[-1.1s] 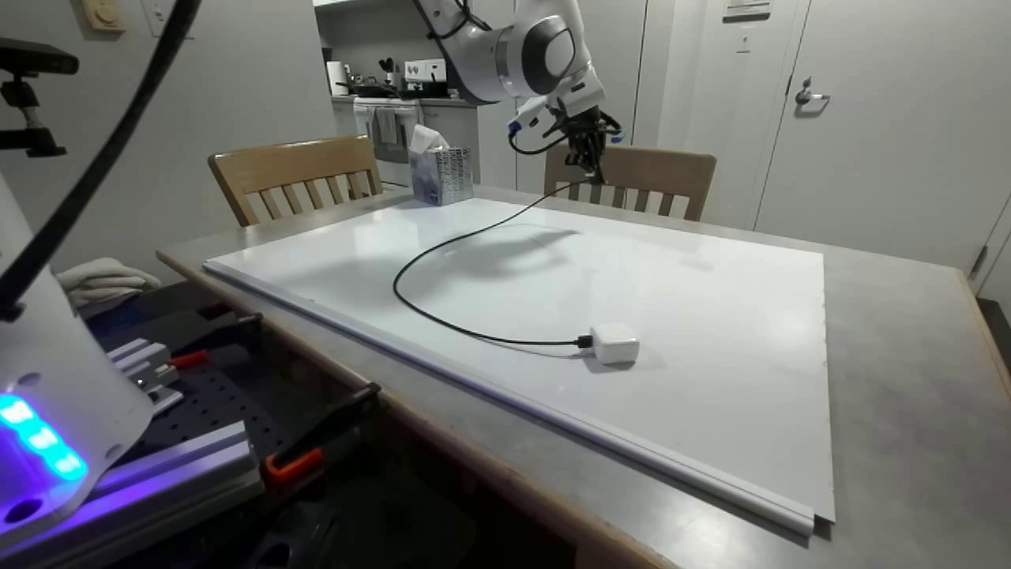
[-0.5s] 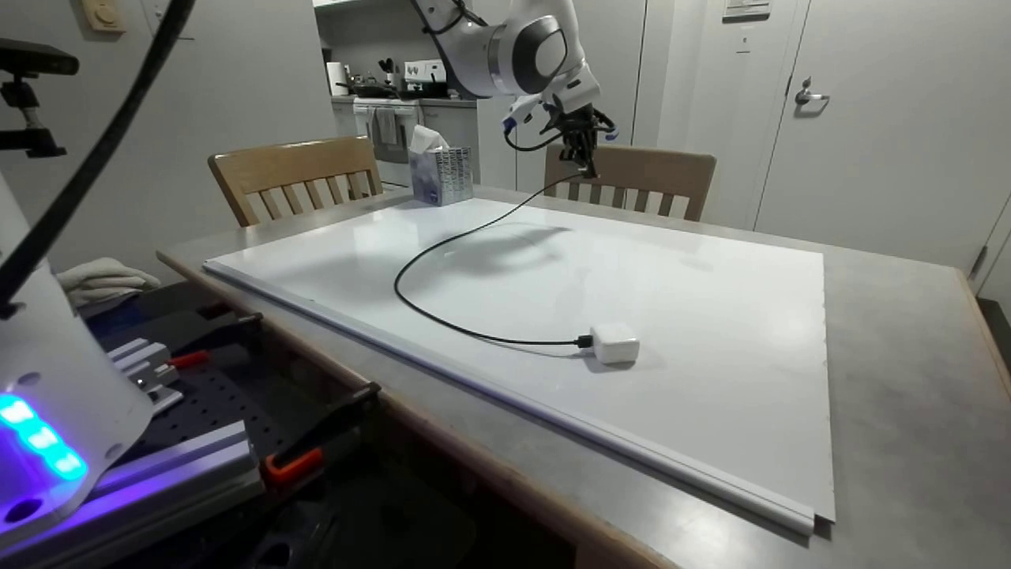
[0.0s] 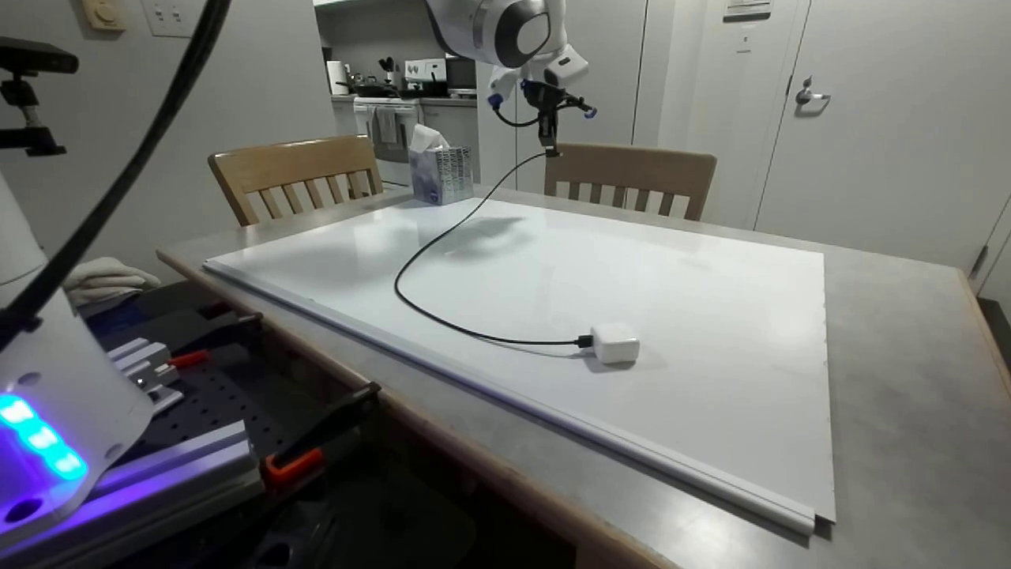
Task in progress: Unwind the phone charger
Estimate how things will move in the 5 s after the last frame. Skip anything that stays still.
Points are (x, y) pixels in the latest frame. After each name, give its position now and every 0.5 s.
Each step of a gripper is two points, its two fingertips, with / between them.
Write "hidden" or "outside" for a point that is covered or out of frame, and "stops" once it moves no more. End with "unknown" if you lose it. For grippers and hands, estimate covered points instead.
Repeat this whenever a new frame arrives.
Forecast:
black charger cable: (400, 292) (398, 293) (393, 295) (387, 299) (384, 299) (378, 300) stops
gripper: (550, 155)/(550, 154) (544, 156)/(544, 154) (506, 158)/(506, 156) (491, 169)/(490, 167) (468, 165)/(467, 164) (446, 158)/(445, 157) (443, 152)/(441, 150) (437, 151)/(435, 150) (425, 144)/(423, 142) (403, 140)/(400, 139) (406, 147)/(404, 146)

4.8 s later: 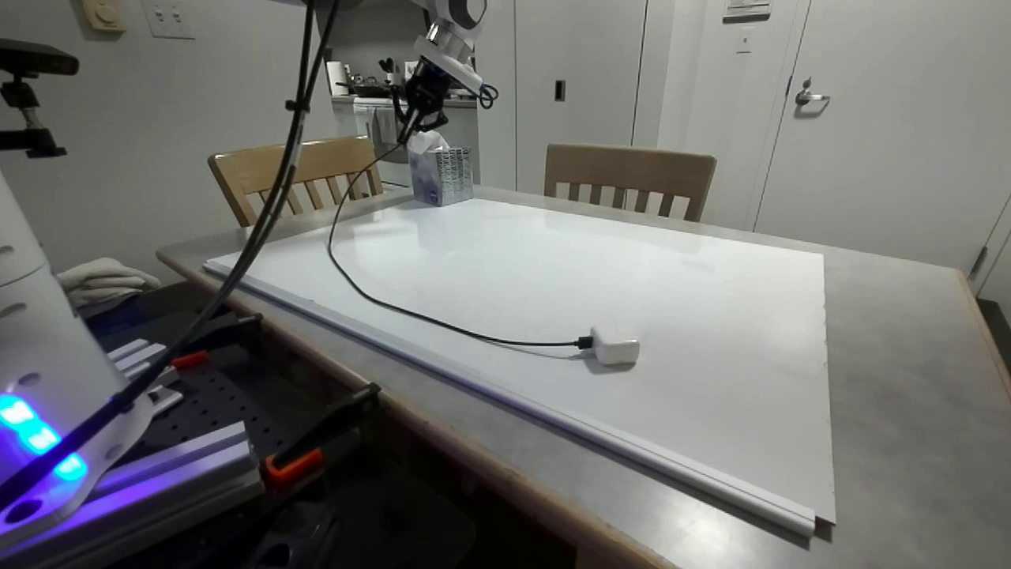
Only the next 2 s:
gripper: (405, 146)/(402, 144) (409, 145)/(407, 143) (421, 146)/(407, 139) (440, 136)/(406, 121) (439, 91)/(397, 74)

